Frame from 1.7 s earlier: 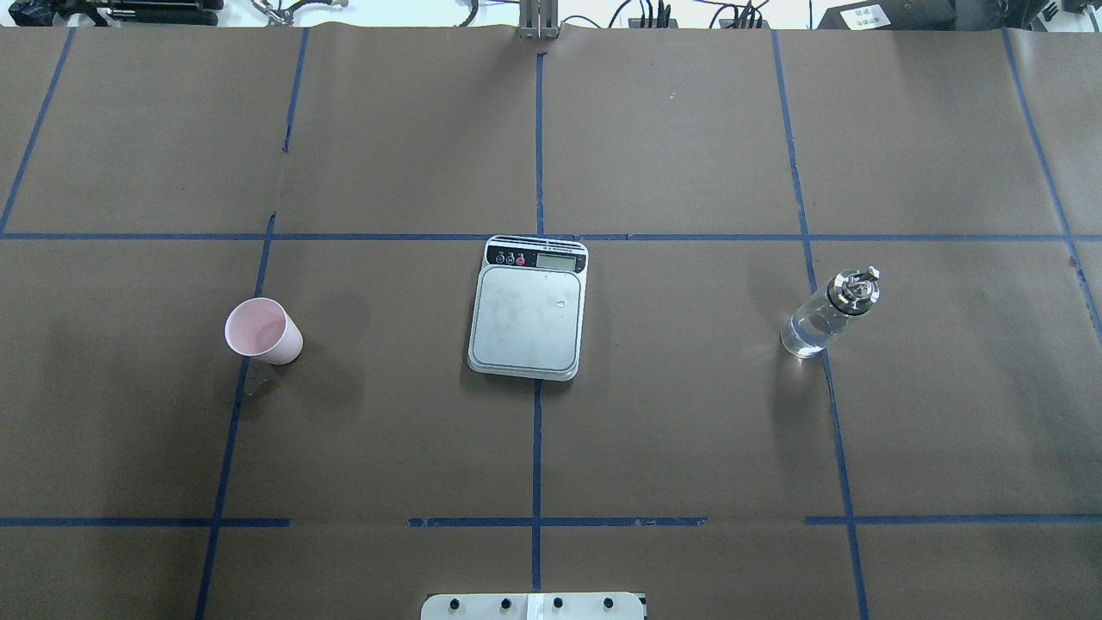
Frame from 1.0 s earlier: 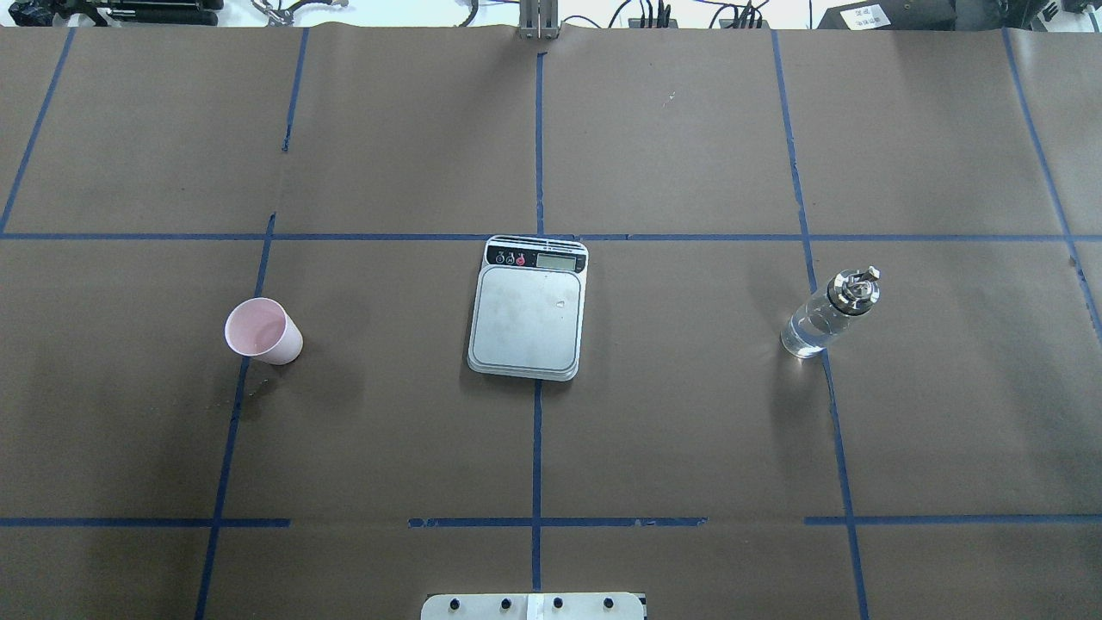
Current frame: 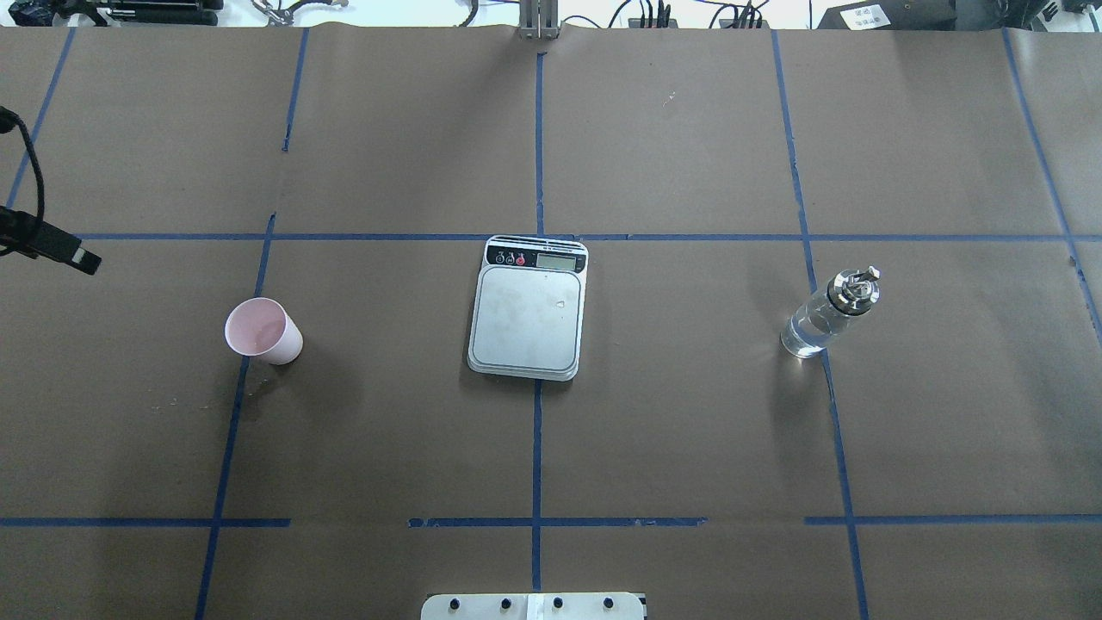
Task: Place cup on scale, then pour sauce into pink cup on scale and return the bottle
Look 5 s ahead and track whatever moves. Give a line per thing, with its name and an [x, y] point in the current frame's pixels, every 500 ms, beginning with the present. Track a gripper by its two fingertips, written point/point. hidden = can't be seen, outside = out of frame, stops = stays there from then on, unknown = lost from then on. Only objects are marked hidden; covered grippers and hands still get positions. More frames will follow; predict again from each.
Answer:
pink cup: [263, 331] [263, 331] [263, 331] [263, 331] [270, 329] [337, 297] [446, 276] [495, 280] [522, 287] stops
robot's left gripper: [34, 249]/[87, 265] [129, 293]/[187, 306] [177, 304]/[234, 316] [211, 317]/[260, 328] [239, 327]/[248, 329] [289, 303]/[291, 303] [418, 279]/[420, 279] [482, 286]/[483, 286] [492, 294]/[494, 294] [494, 299]/[496, 299] [484, 292]/[514, 287]
robot's right gripper: outside outside outside outside outside outside outside outside outside outside [1098, 228]/outside

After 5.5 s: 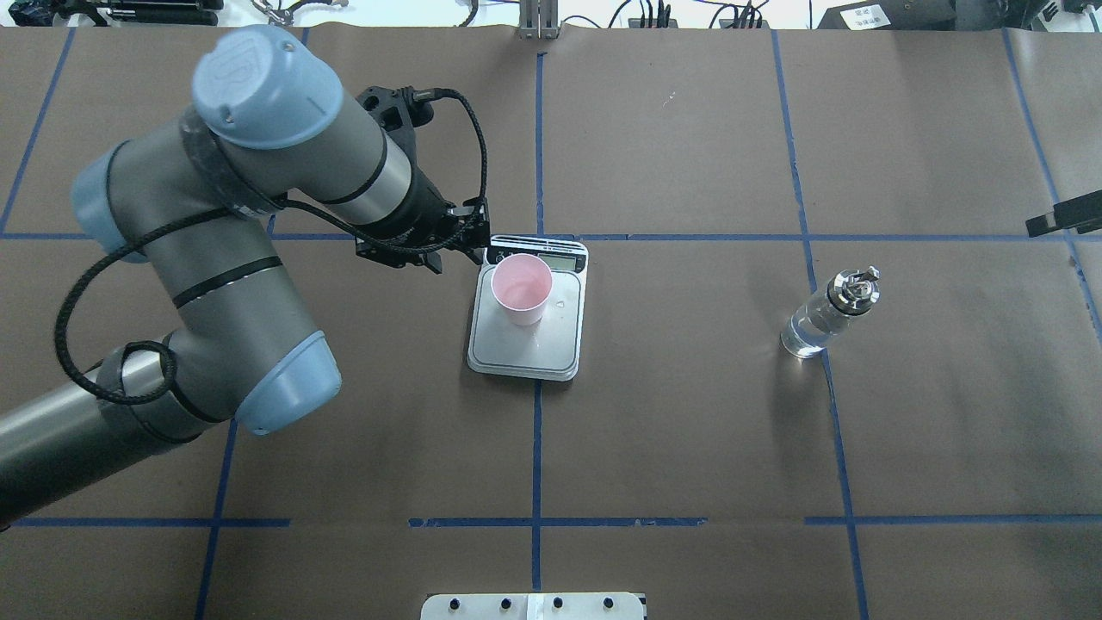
robot's left gripper: [430, 260]/[467, 251] [407, 235]/[445, 225] [391, 208]/[429, 197] [376, 193]/[413, 183] [366, 197]/[403, 187] stops
robot's right gripper: [998, 235]/[1041, 233] [939, 312]/[975, 309] [854, 369]/[894, 368] [803, 390]/[849, 388] [791, 379]/[845, 373] [794, 364]/[854, 358] [805, 350]/[867, 347] [797, 338]/[858, 338] [797, 334]/[858, 335] [794, 331]/[855, 332] [792, 325]/[854, 326]

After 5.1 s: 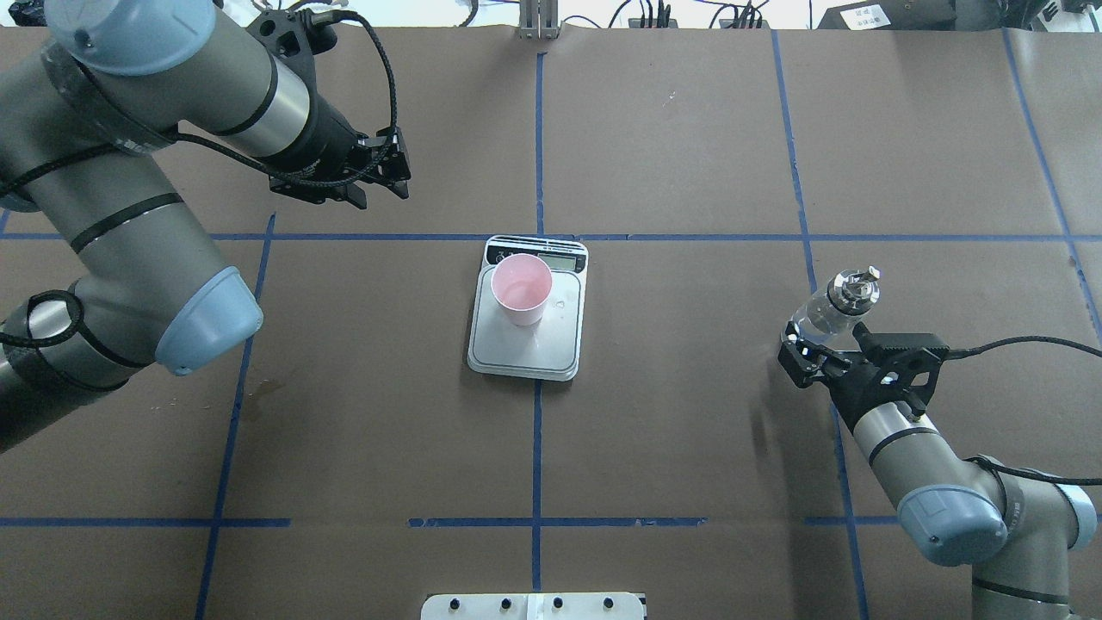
clear glass bottle with metal spout: [830, 313] [830, 313] [830, 313] [824, 307] [801, 293] [760, 279] [723, 265] [681, 254] [651, 246] [635, 242] [632, 242]
robot's left gripper: [365, 201]/[403, 191] [365, 202]/[403, 192] [364, 201]/[402, 192] [363, 200]/[401, 191] [364, 199]/[402, 189] [364, 198]/[402, 188] [351, 201]/[389, 191] [333, 209]/[370, 200] [317, 216]/[352, 209] [296, 222]/[332, 217] [287, 226]/[323, 221]
robot's right gripper: [791, 325]/[853, 325] [786, 321]/[848, 322] [787, 321]/[845, 320] [791, 315]/[835, 314] [769, 301]/[814, 296] [718, 280]/[765, 271] [685, 270]/[733, 260] [660, 268]/[707, 256] [644, 264]/[690, 248] [642, 263]/[682, 239] [649, 263]/[684, 235]

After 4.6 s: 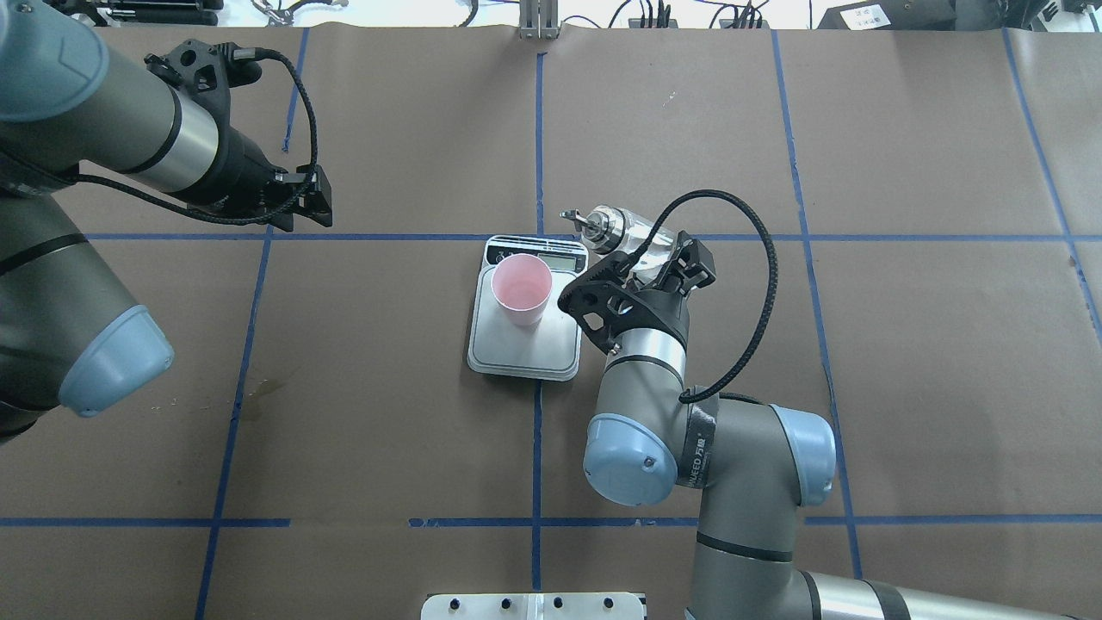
clear glass bottle with metal spout: [632, 241] [632, 243] [634, 246] [641, 248] [642, 248] [634, 246] [634, 245] [635, 236] [637, 226] [639, 216] [645, 208]
robot's left gripper: [292, 223]/[329, 219] [285, 226]/[321, 222] [268, 228]/[304, 225] [249, 226]/[286, 226] stops
robot's right gripper: [646, 263]/[684, 237] [650, 263]/[684, 235] [653, 263]/[683, 232] [662, 262]/[685, 228] [663, 260]/[681, 225] [661, 256]/[675, 221] [661, 253]/[670, 218] [665, 243]/[669, 207] [667, 232]/[666, 197] [670, 220]/[669, 182] [676, 210]/[674, 172]

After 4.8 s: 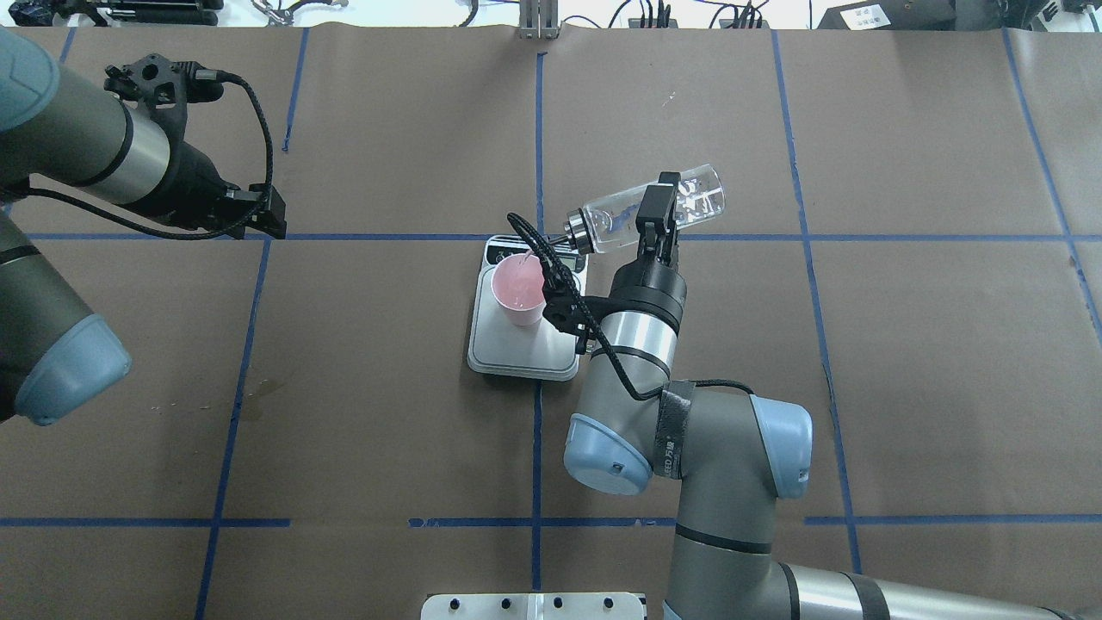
clear glass bottle with metal spout: [641, 210] [652, 204] [660, 201] [662, 203] [664, 206] [666, 218] [674, 222] [693, 225] [750, 235] [810, 246] [825, 260]
robot's right gripper: [673, 214]/[671, 176] [683, 207]/[684, 167] [688, 206]/[690, 165] [690, 205]/[692, 163] [691, 213]/[702, 172] [681, 231]/[708, 194] [664, 249]/[705, 220] [682, 256]/[731, 239] [731, 263]/[782, 257] [774, 269]/[823, 271] [787, 279]/[833, 284]

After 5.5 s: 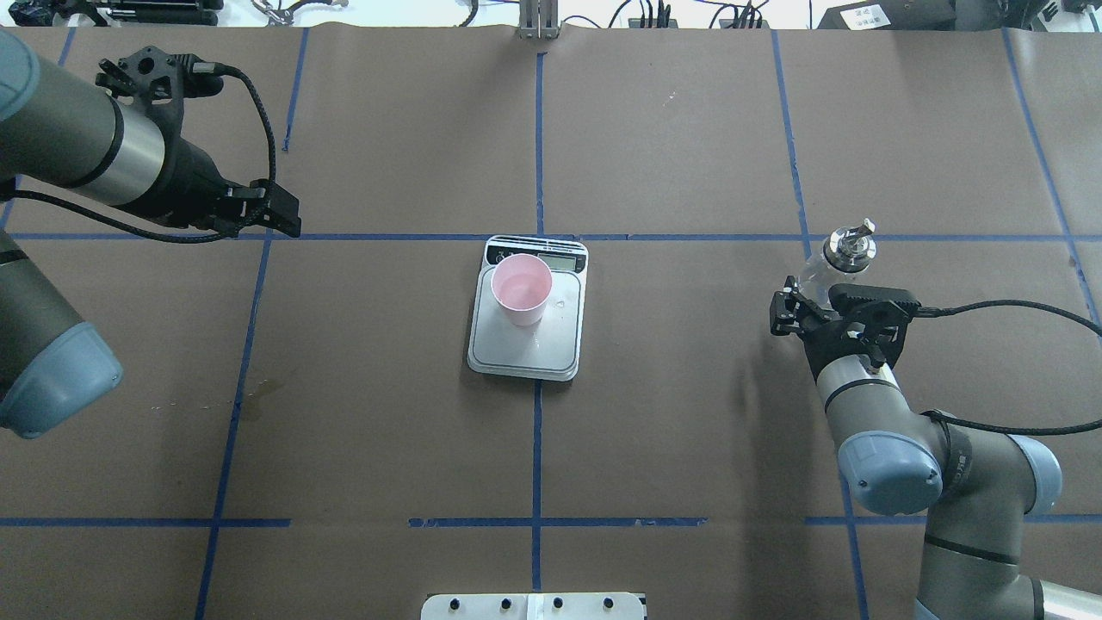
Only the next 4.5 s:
clear glass bottle with metal spout: [830, 270] [827, 276] [821, 287] [821, 295] stops
robot's left gripper: [239, 228]/[296, 229] [240, 228]/[296, 228] [239, 228]/[296, 228] [239, 228]/[296, 228] [240, 228]/[296, 229] [241, 228]/[297, 229] [241, 228]/[297, 229] [239, 229]/[296, 229] [210, 245]/[267, 248] [98, 230]/[154, 246]
robot's right gripper: [791, 281]/[837, 285] [790, 285]/[835, 289] [784, 295]/[829, 299] [781, 300]/[827, 303] [772, 302]/[837, 307] [770, 315]/[835, 318] [791, 349]/[858, 349] [860, 382]/[927, 380] [948, 343]/[1018, 335] [1075, 279]/outside

